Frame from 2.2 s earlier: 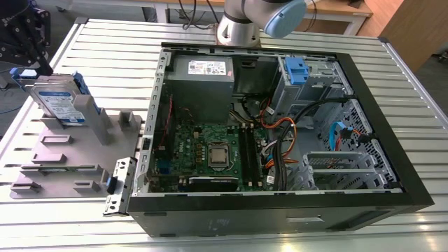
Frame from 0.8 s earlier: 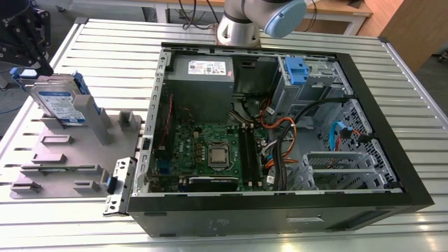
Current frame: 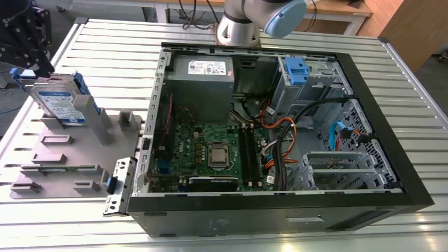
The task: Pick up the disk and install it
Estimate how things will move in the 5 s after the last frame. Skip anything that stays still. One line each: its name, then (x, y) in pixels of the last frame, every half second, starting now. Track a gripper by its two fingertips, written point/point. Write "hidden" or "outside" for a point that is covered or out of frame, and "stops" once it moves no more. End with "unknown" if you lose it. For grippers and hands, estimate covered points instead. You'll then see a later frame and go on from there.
black robot gripper: (47, 77)/(53, 71) (46, 79)/(54, 70) (45, 81)/(56, 69) (45, 83)/(57, 68) (47, 87)/(59, 71) (50, 90)/(61, 75) (52, 93)/(63, 77) stops

